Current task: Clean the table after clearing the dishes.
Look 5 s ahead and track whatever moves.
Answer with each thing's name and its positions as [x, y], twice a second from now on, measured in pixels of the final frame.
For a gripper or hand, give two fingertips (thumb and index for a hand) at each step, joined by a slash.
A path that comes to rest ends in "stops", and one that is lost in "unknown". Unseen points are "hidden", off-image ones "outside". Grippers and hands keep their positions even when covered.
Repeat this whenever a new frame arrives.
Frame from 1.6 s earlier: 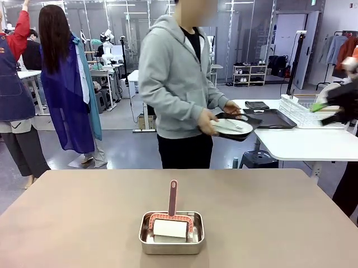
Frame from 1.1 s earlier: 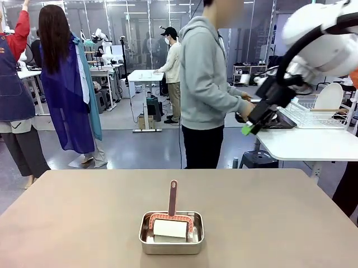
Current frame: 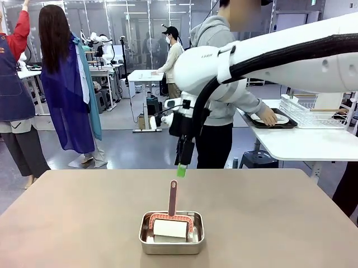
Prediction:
pink lint roller: [171, 217] [171, 217] [171, 217] [171, 217] [171, 217] [171, 217] [171, 217] [171, 217] [193, 217] [214, 216] [236, 216]
human hand on the left: [277, 118]/[274, 125] [273, 117]/[270, 122] [270, 115]/[267, 120] [268, 114]/[265, 118] outside outside outside outside outside outside [271, 79]/[268, 82]
robot's right gripper: [180, 163]/[180, 172] [178, 168]/[179, 178] [178, 166]/[179, 176] [177, 172]/[178, 180] [174, 181]/[174, 187] [169, 191]/[169, 195] [174, 197]/[173, 199] [173, 197]/[173, 199] [172, 195]/[172, 196] [197, 178]/[195, 178] [251, 197]/[246, 195]

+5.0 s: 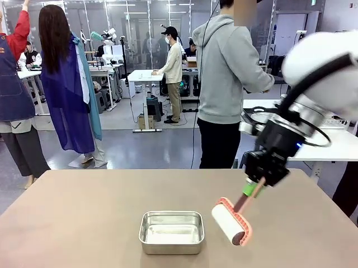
pink lint roller: [236, 216] [236, 215] [236, 214] [234, 212] [224, 205] [223, 214] [262, 216] [299, 218] [332, 220] [340, 208] [342, 204]
dark gray cloth: [251, 89] [251, 91] [250, 93] [251, 94] [256, 93] [258, 94] [261, 95] [264, 95] [265, 94] [267, 88] [265, 85]
white utensil: hidden hidden hidden [289, 79] [291, 99] stops
white utensil: hidden hidden hidden [271, 119] [271, 118] [274, 85] hidden hidden hidden hidden hidden
human hand on the left: [271, 79]/[268, 82] [277, 77]/[276, 80] [282, 76]/[283, 78] [284, 81]/[285, 84] [270, 112]/[266, 117] [274, 88]/[276, 92] [268, 89]/[267, 94] [263, 89]/[260, 95] [261, 88]/[258, 95] [265, 85]/[262, 92] [263, 83]/[260, 90]
human hand on the right: outside outside outside outside outside outside outside [266, 86]/[267, 92] [266, 86]/[267, 92] [267, 80]/[268, 85] [265, 78]/[266, 83]
robot's right gripper: [251, 197]/[246, 195] [265, 209]/[259, 206] [262, 205]/[256, 202] [251, 201]/[246, 197] [240, 196]/[236, 193] [239, 205]/[235, 202] [270, 208]/[266, 204] [318, 208]/[313, 205] [347, 205]/[340, 204] outside/[353, 187] outside/[353, 190]

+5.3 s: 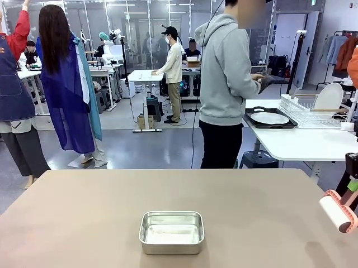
pink lint roller: [341, 207] [341, 207] [320, 181] [242, 184] [164, 186] [166, 186] [169, 207] [172, 210] [174, 213] stops
white plate: [270, 118] [270, 118] [270, 118] [269, 118] [269, 118] [265, 106] [261, 104] hidden hidden hidden hidden
dark gray cloth: [264, 83] [251, 91] [247, 92] [253, 95] [258, 98] [265, 99] [270, 107] hidden hidden hidden hidden
white utensil: [263, 77] [292, 66] [293, 94] [293, 96] [294, 98] [294, 98] [294, 98] hidden hidden hidden hidden
human hand on the left: [261, 82]/[259, 88] [289, 71]/[290, 75] [293, 86]/[293, 92] [286, 102]/[284, 108] [278, 118]/[276, 124] [268, 103]/[267, 109] [267, 102]/[265, 107] outside outside outside outside
robot's right gripper: outside/[352, 190] outside/[352, 189] [333, 165]/[327, 165] [214, 137]/[211, 139] [168, 163]/[167, 167] [170, 163]/[169, 167] [172, 184]/[171, 187] [172, 192]/[171, 195] [175, 196]/[175, 199] [176, 190]/[174, 199] [175, 186]/[174, 197]

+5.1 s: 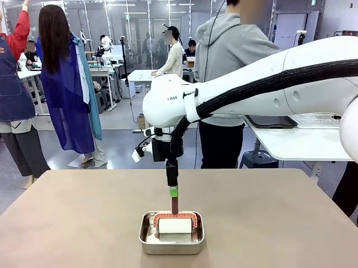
human hand on the left: outside outside [224, 137]/[215, 139] [238, 135]/[230, 137] [240, 135]/[232, 137] [239, 133]/[232, 136] [224, 134]/[219, 138] [169, 145]/[166, 149] [135, 146]/[134, 150] [153, 150]/[152, 154] [161, 156]/[159, 162]
human hand on the right: outside outside outside outside outside outside [231, 125]/[231, 129] [213, 136]/[214, 140] [201, 144]/[204, 150] [207, 155]/[208, 161] [220, 162]/[221, 168]
robot's right gripper: [175, 184]/[174, 196] [175, 183]/[174, 195] [175, 183]/[173, 195] [175, 183]/[173, 195] [193, 163]/[186, 165] [245, 176]/[237, 161] [304, 181]/[304, 155] outside outside stops

